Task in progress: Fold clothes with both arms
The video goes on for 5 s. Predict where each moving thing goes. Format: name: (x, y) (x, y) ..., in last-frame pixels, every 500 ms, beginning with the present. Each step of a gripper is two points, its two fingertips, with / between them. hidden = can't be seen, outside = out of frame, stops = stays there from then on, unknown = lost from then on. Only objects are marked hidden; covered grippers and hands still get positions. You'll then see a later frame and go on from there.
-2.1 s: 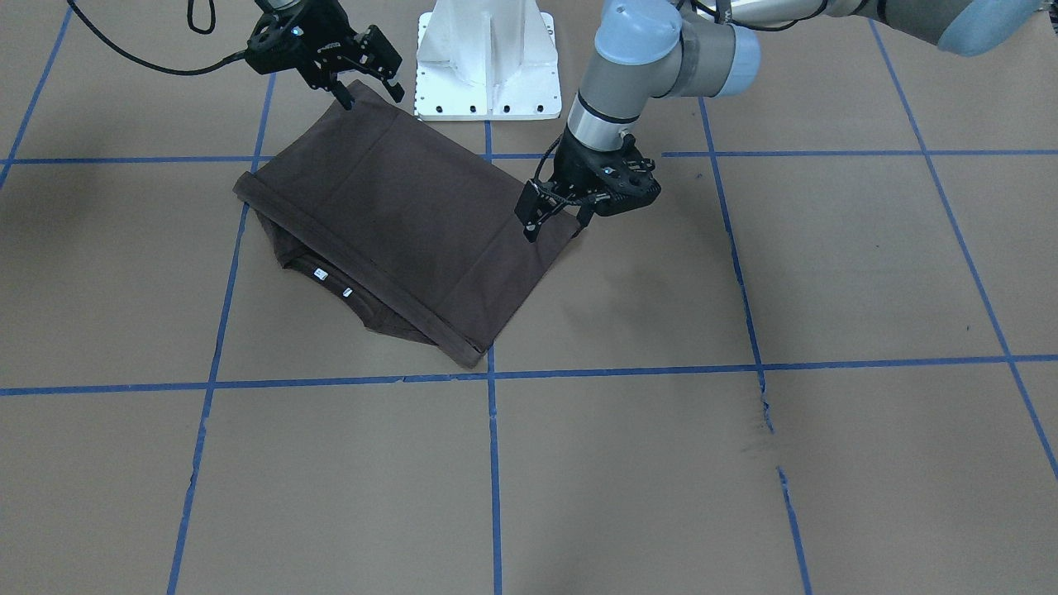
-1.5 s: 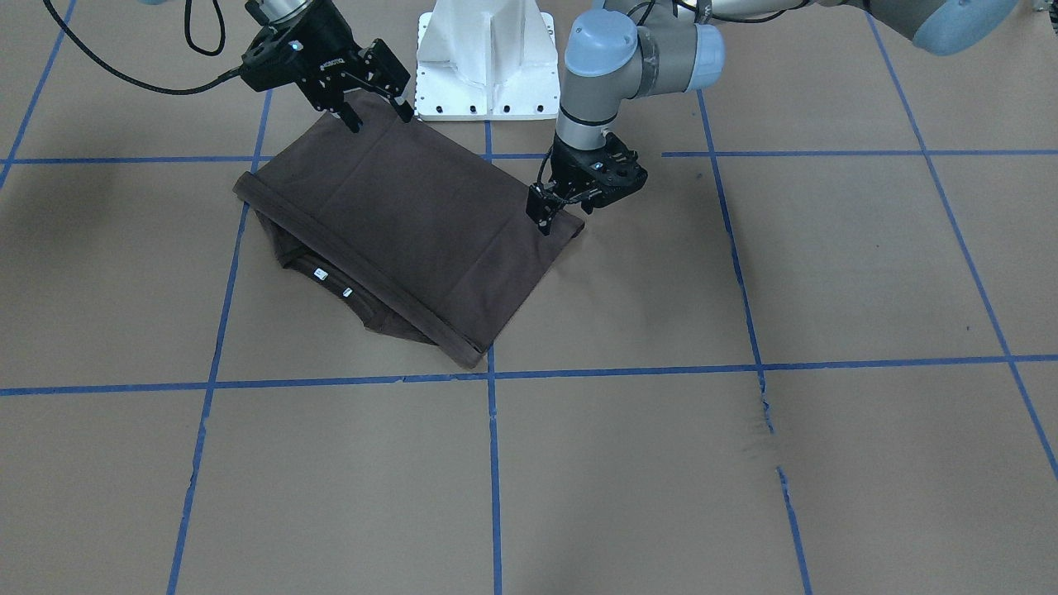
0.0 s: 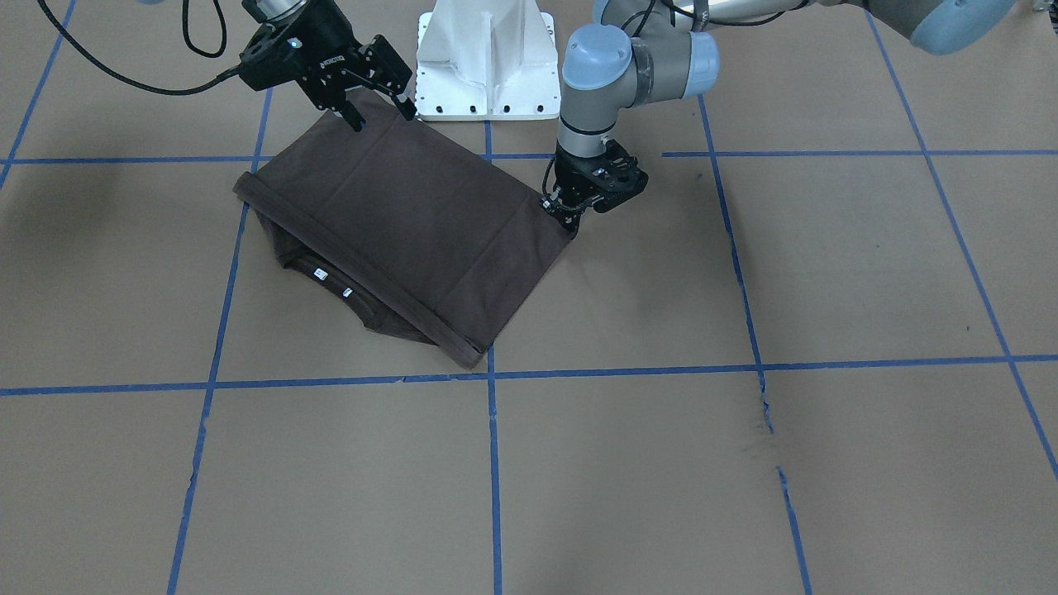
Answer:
dark brown T-shirt: (405, 225) (449, 267) (490, 307) (493, 325) (496, 343) stops
robot's left gripper: (570, 228)/(568, 229) (593, 269)/(592, 270) (641, 378)/(640, 378) (607, 461)/(606, 462) (612, 480)/(609, 482) (636, 475)/(598, 493) (661, 406)/(603, 425) (681, 333)/(621, 346) stops
robot's right gripper: (412, 118)/(365, 129) (412, 119)/(364, 130) (411, 120)/(364, 131) (412, 120)/(364, 131) (411, 121)/(363, 132) (409, 137)/(360, 145) (436, 175)/(379, 180) (450, 205)/(393, 209) (446, 212)/(393, 215) (440, 210)/(388, 212) (437, 205)/(384, 208)

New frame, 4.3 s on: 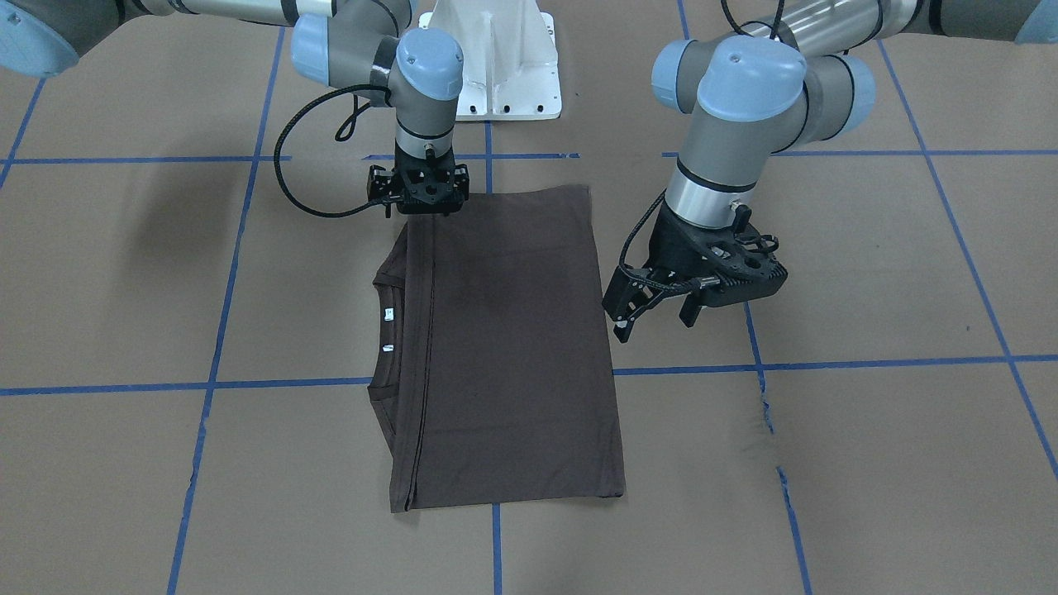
robot's right gripper: (443, 212)/(390, 215) (439, 206)/(386, 209) (435, 206)/(382, 208) (430, 208)/(377, 210) (419, 211)/(366, 212) (392, 214)/(337, 214) (398, 206)/(341, 208) (439, 222)/(383, 227) (433, 229)/(379, 233) (431, 229)/(376, 233) (424, 230)/(370, 233)

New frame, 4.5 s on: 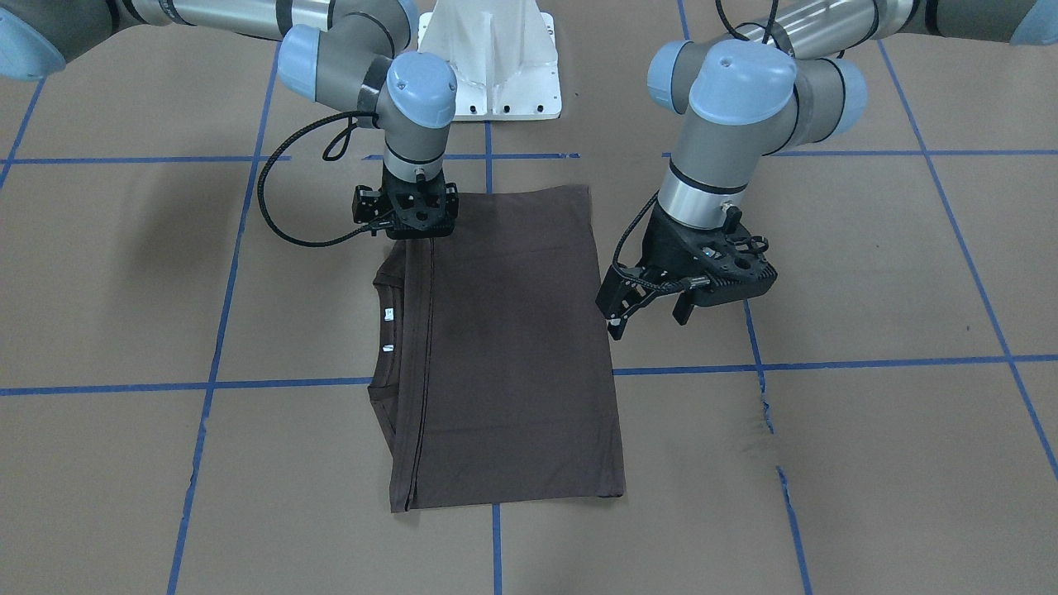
robot's left gripper: (675, 324)/(615, 337) (674, 323)/(614, 336) (673, 323)/(613, 336) (674, 323)/(613, 336) (674, 323)/(614, 336) (674, 323)/(613, 335) (672, 322)/(611, 335) (670, 322)/(609, 334) (665, 308)/(607, 320) (619, 231)/(575, 242) (588, 197)/(549, 212)
robot's right gripper: (430, 229)/(376, 232) (424, 231)/(369, 233) (418, 231)/(363, 234) (423, 228)/(368, 231) (422, 228)/(368, 231) (418, 230)/(364, 232) (402, 236)/(347, 237) (366, 229)/(307, 228) (401, 215)/(339, 217) (429, 194)/(365, 200) (429, 191)/(365, 197)

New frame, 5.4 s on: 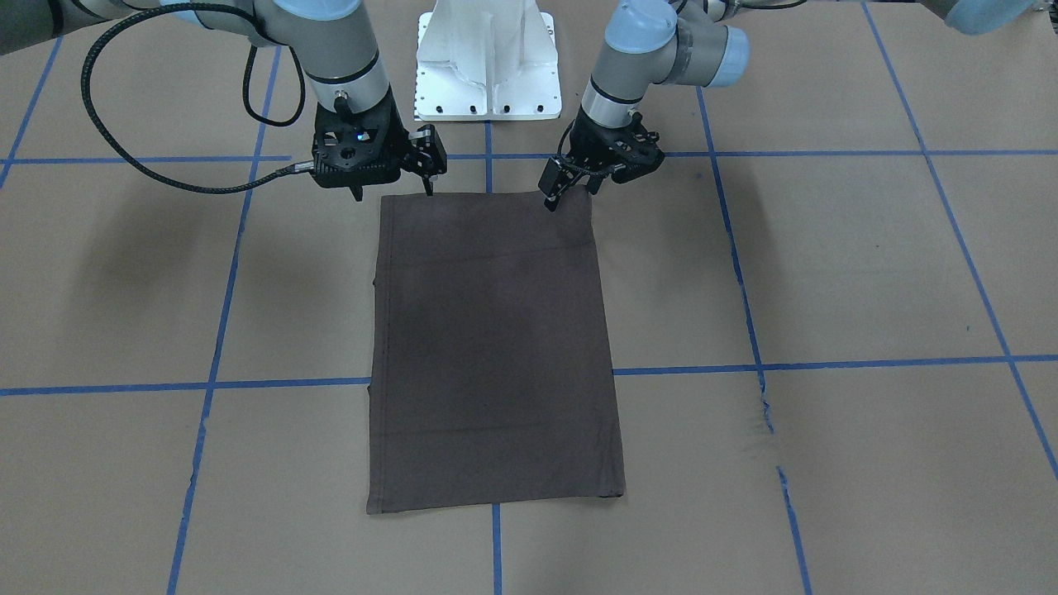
robot's left gripper: (587, 194)/(549, 209) (592, 194)/(553, 210) (592, 196)/(556, 211) (578, 203)/(565, 208) (571, 200)/(570, 200) (565, 192)/(564, 192) stops
robot's right gripper: (428, 192)/(364, 197) (427, 193)/(362, 198) (426, 193)/(362, 198) (424, 194)/(359, 199) (421, 195)/(356, 199) (445, 183)/(390, 176) (453, 198)/(409, 179) (444, 219)/(404, 195) stops

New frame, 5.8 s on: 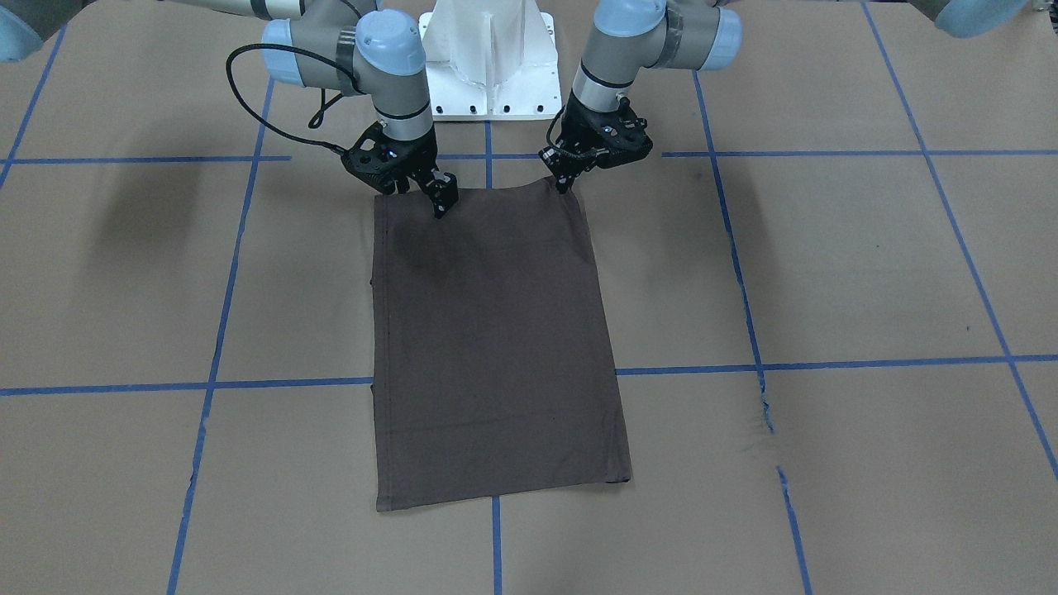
dark brown T-shirt: (493, 347) (493, 348) (494, 348) (497, 336) (501, 312) (507, 303) (513, 303) (520, 304) (522, 312) stops
robot's left gripper: (560, 191)/(560, 191) (561, 191)/(560, 192) (560, 191)/(559, 191) (560, 187)/(559, 187) (554, 135)/(553, 135) (553, 100)/(552, 100) (572, 132)/(571, 132) (592, 187)/(592, 188) (601, 221)/(600, 222) (614, 294)/(611, 295) (751, 408)/(702, 433)
robot's right gripper: (440, 215)/(407, 194) (439, 214)/(414, 199) (435, 209)/(432, 207) (440, 205)/(438, 204) (439, 164)/(437, 163) (444, 138)/(442, 138) (441, 174)/(439, 173) (469, 234)/(467, 233) (471, 274)/(470, 273) (489, 334)/(486, 332) (460, 435)/(428, 412)

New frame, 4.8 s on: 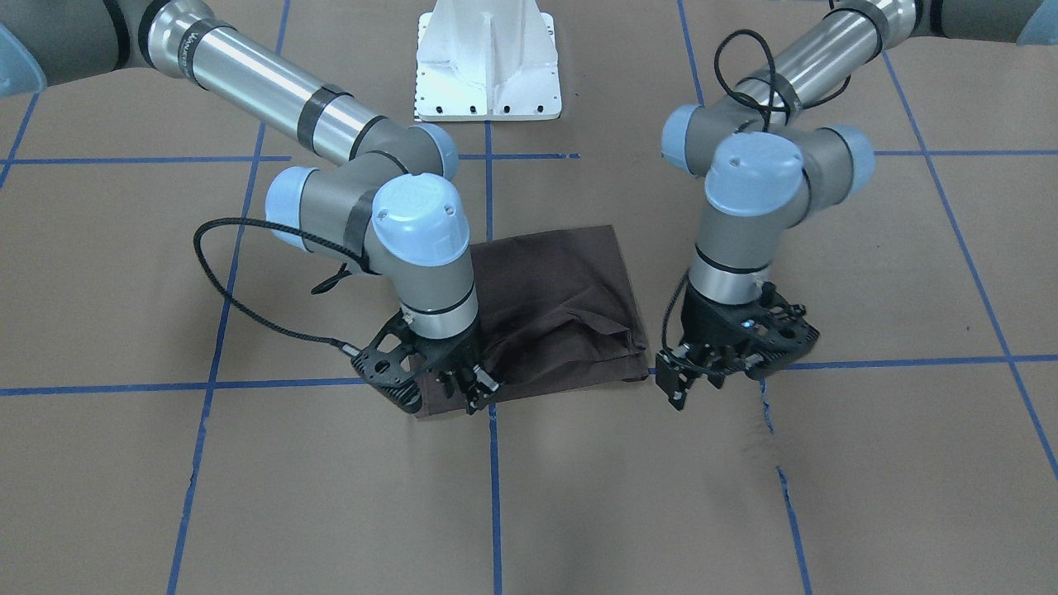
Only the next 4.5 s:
robot's left gripper: (705, 386)/(674, 402) (761, 408)/(705, 432) (751, 392)/(693, 411) (748, 388)/(689, 406) (746, 386)/(687, 403) (749, 385)/(690, 401) (921, 412)/(851, 421) outside outside outside
robot's right gripper: (474, 407)/(455, 394) (460, 440)/(405, 410) (474, 363)/(411, 346) (486, 328)/(428, 319) (454, 367)/(394, 361) (371, 452)/(301, 452) (230, 470)/(144, 476) outside outside outside

